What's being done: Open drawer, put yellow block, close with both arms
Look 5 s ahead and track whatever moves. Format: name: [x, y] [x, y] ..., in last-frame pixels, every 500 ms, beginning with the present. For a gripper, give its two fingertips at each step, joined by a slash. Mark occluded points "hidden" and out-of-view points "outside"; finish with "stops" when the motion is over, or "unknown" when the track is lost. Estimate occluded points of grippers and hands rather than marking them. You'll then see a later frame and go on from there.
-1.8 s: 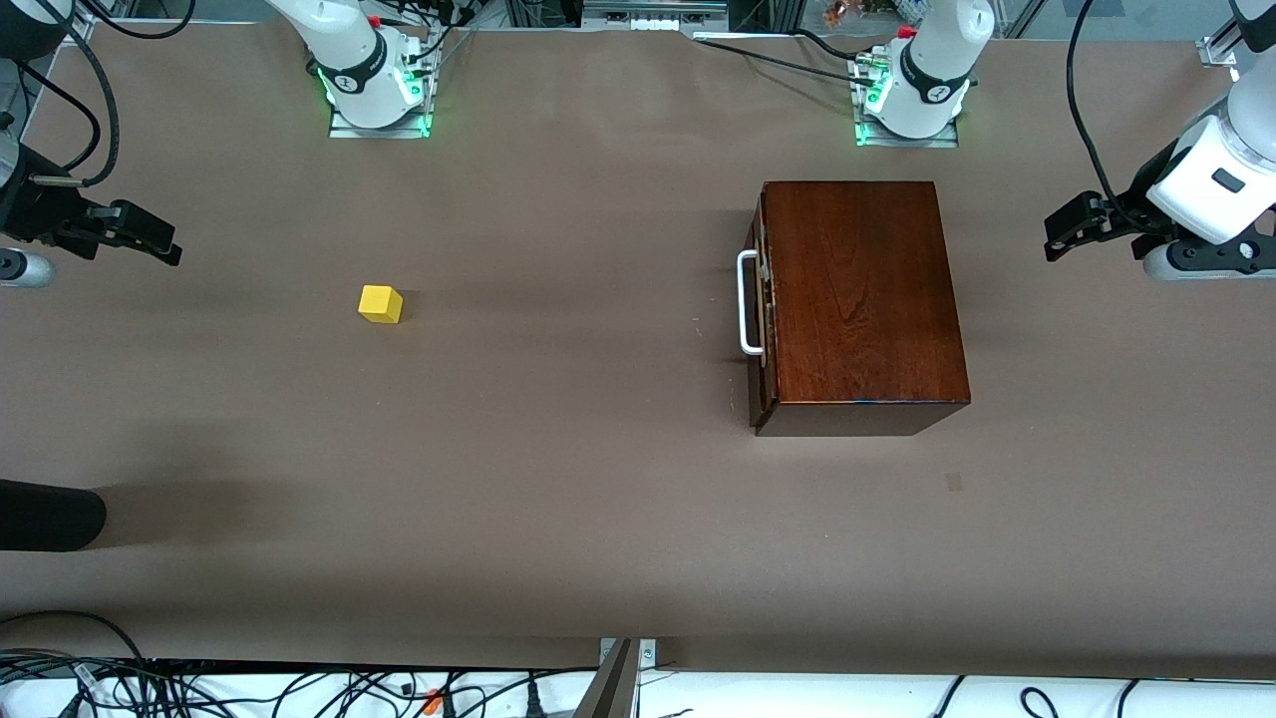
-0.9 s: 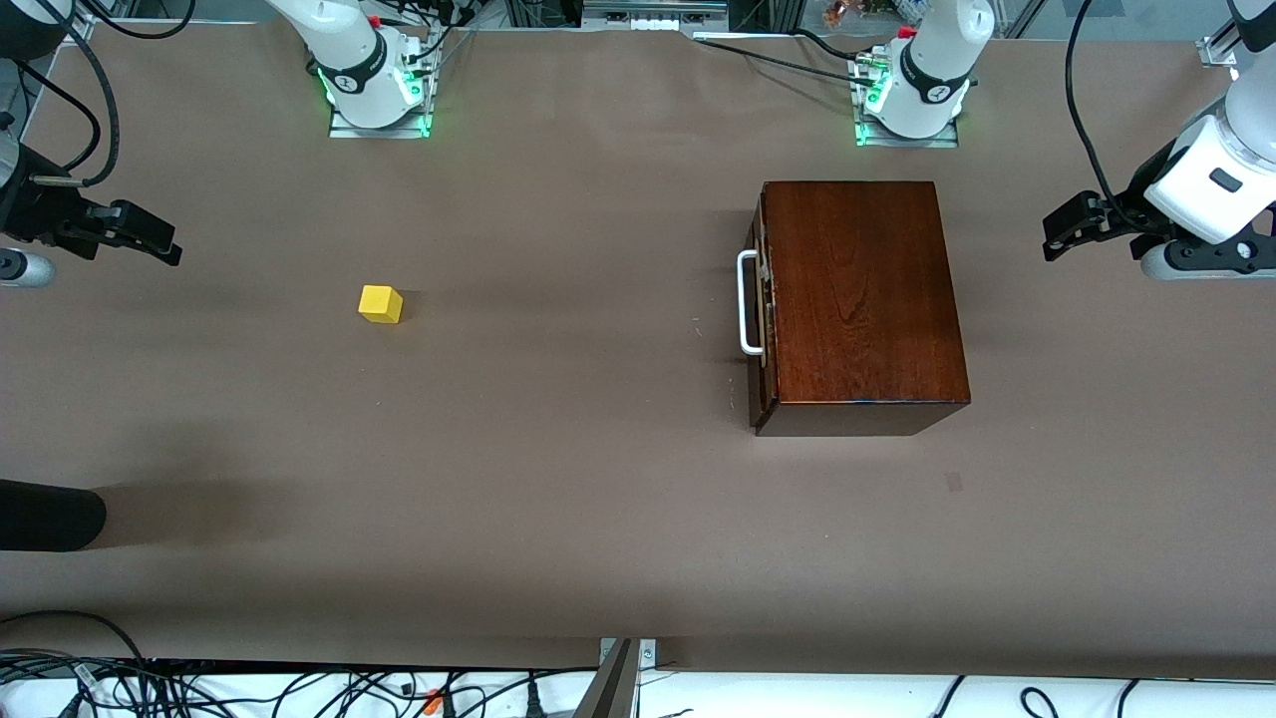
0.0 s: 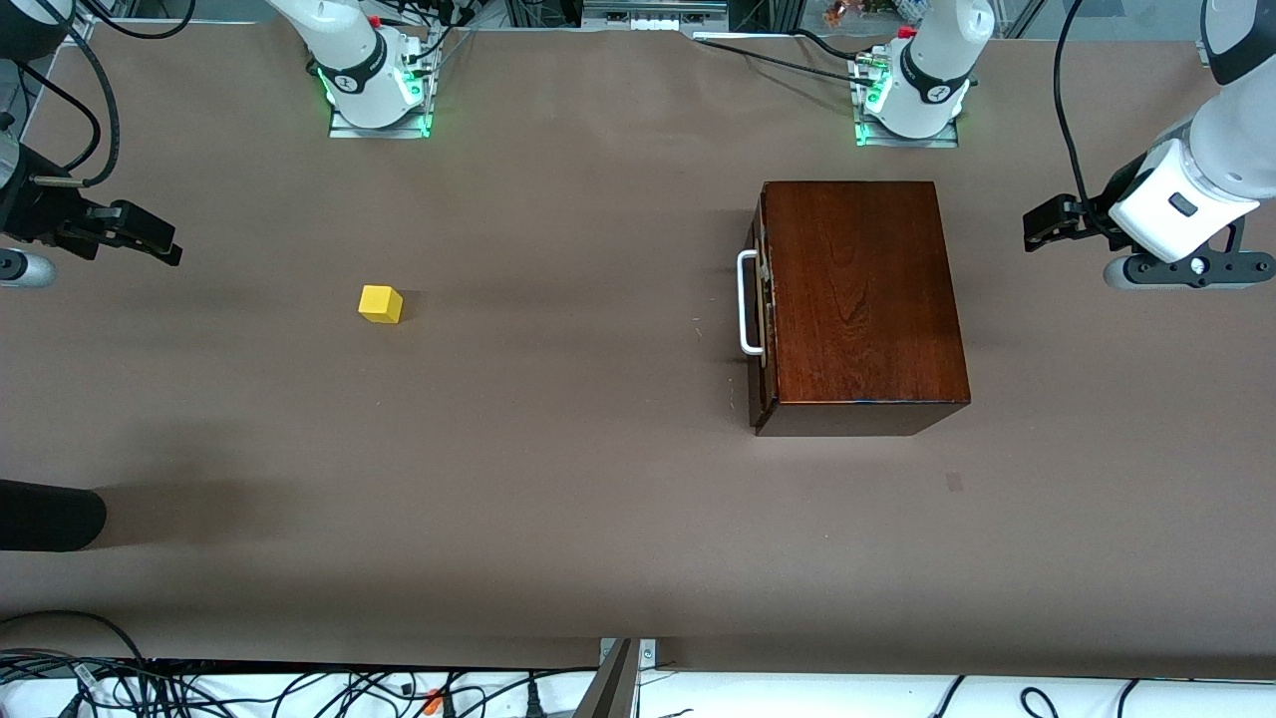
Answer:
robot's left gripper: [1030, 242]/[1108, 241] [964, 230]/[1042, 239] [804, 232]/[875, 245] [708, 250]/[771, 260] [701, 267]/[759, 276] [699, 272]/[755, 279] [702, 282]/[757, 286] [702, 289]/[757, 294] stops

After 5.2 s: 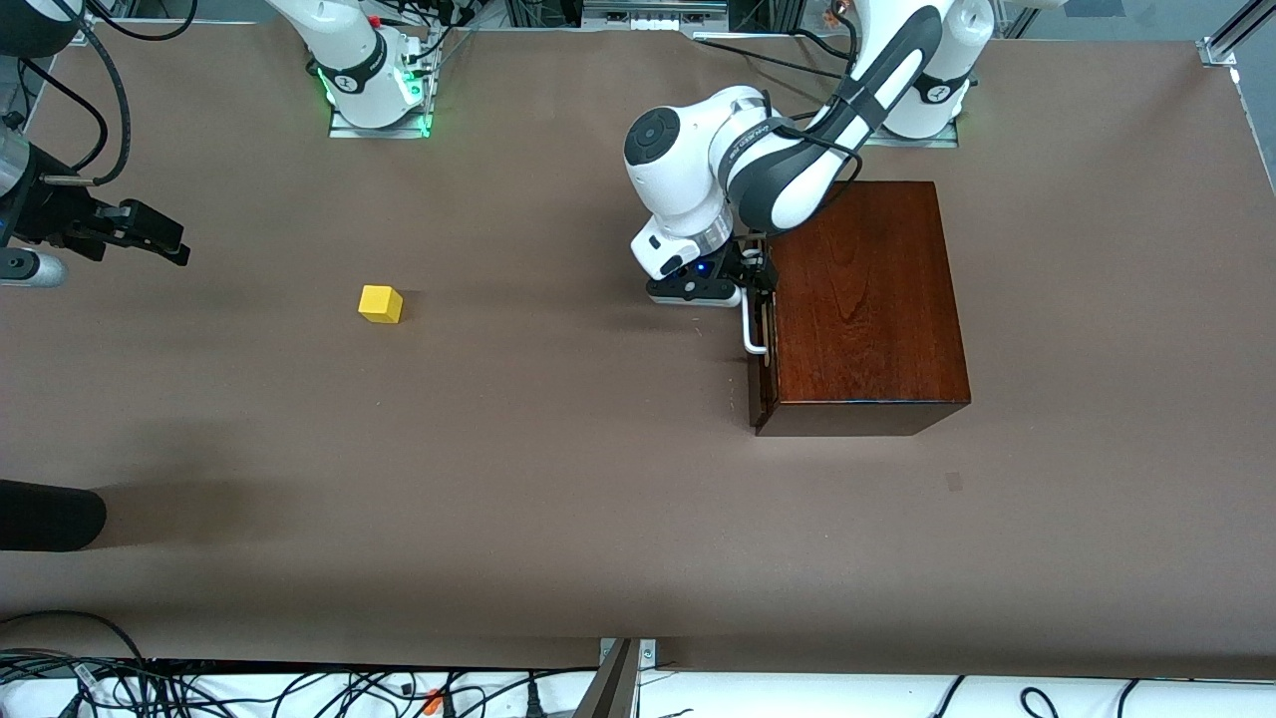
wooden drawer with white handle: [835, 305] [835, 305] [835, 305] [835, 305] [827, 305] [818, 305] [813, 305] [806, 305] [797, 305] [795, 305] [776, 305]
robot's left gripper: [707, 295]/[761, 297] [707, 297]/[761, 295] [699, 291]/[752, 289] [695, 295]/[748, 293] [694, 298]/[746, 296] [672, 298]/[726, 297] [666, 300]/[721, 298] [660, 301]/[715, 299] [649, 301]/[704, 299] [648, 301]/[703, 299] [626, 295]/[681, 296]

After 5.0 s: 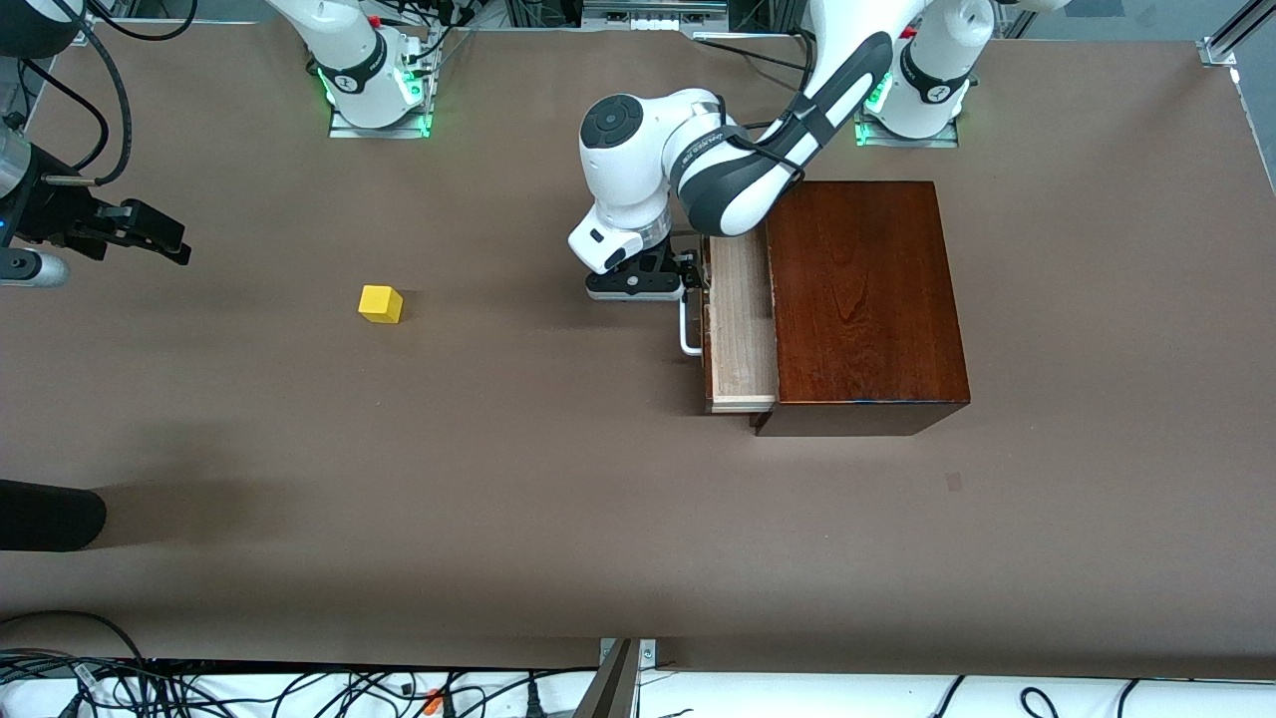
yellow block: [381, 303] [381, 303] [381, 303] [381, 303] [381, 303] [381, 303] [377, 302] [345, 296] [355, 262] [487, 230] [651, 231]
robot's left gripper: [626, 295]/[682, 296] [629, 294]/[687, 293] [706, 273]/[773, 271] [889, 288]/[968, 291] [1027, 270]/[1108, 280] [1044, 254]/[1125, 262] [1060, 268]/[1141, 273] stops
robot's right gripper: [107, 253]/[183, 257] [112, 253]/[188, 257] [211, 244]/[286, 249] [271, 282]/[335, 287] [321, 301]/[375, 305] [352, 301]/[400, 304] [369, 309]/[404, 312] [349, 311]/[378, 313] [304, 251]/[342, 256] [478, 218]/[509, 239] [655, 228]/[669, 262]

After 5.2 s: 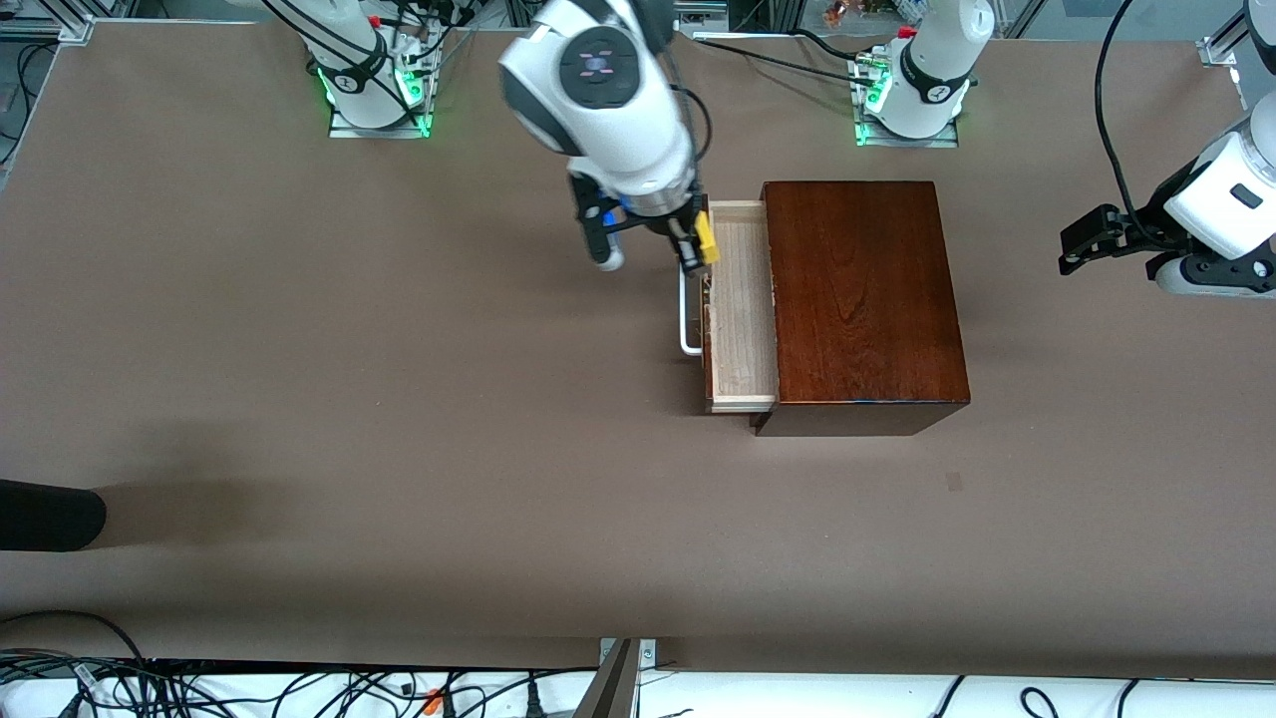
yellow block: [700, 239] [732, 264] [739, 283] [740, 289] [740, 289] [740, 289] [740, 289] [740, 289] [740, 289] [740, 289] [754, 291]
robot's left gripper: [1065, 267]/[1146, 271] [1065, 267]/[1146, 271] [1064, 265]/[1145, 270] [1064, 265]/[1145, 269] [1063, 264]/[1144, 269] [1040, 241]/[1119, 250] [869, 193]/[928, 236] [712, 199]/[745, 256] [647, 247]/[652, 303] [673, 280]/[669, 331] [690, 282]/[685, 334]
robot's right gripper: [690, 233]/[701, 267] [726, 253]/[731, 285] [735, 273]/[739, 303] [735, 278]/[739, 313] [718, 249]/[716, 308] [579, 204]/[598, 272] [316, 228]/[379, 271] [131, 240]/[205, 250] [98, 256]/[174, 257] stops

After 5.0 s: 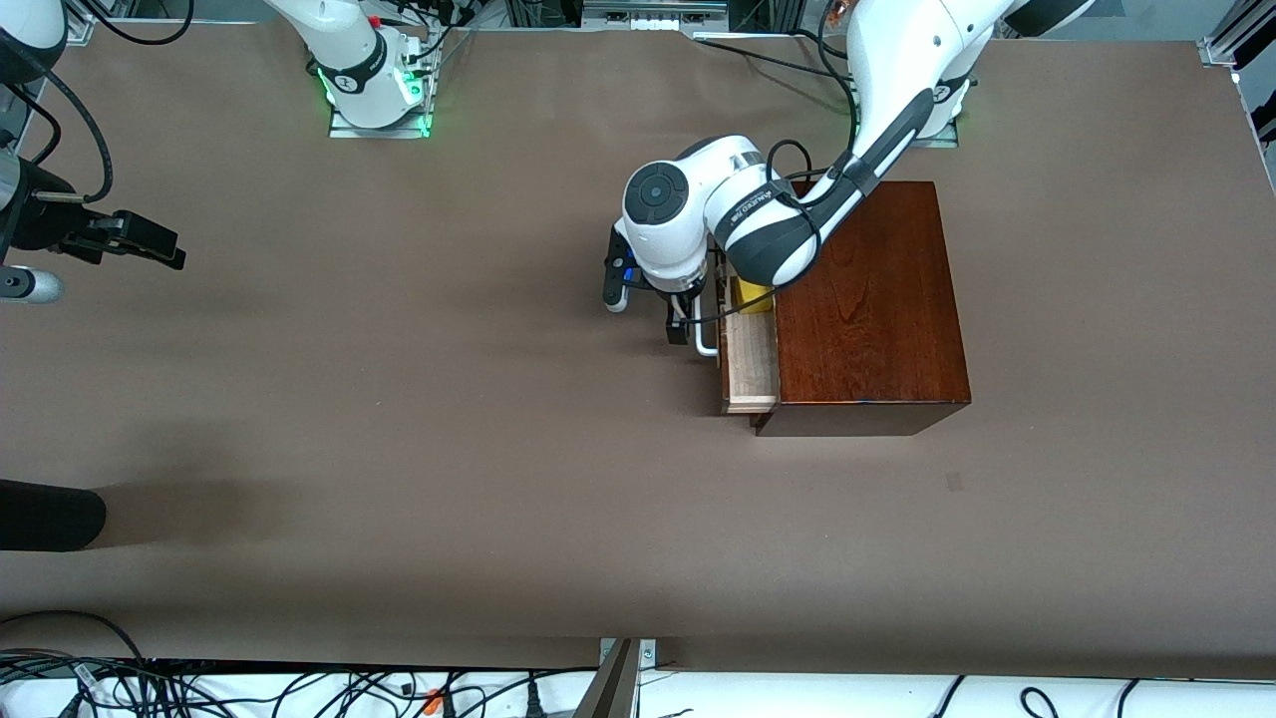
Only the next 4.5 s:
wooden drawer with white handle: [792, 305] [826, 305] stops
robot's left gripper: [689, 282]/[684, 333] [724, 294]/[722, 347] [730, 295]/[729, 349] [732, 295]/[732, 349] [732, 295]/[733, 350] [714, 257]/[739, 315] [850, 253]/[905, 302] [1015, 257]/[1094, 286] [1072, 258]/[1155, 259] [1074, 255]/[1155, 253]

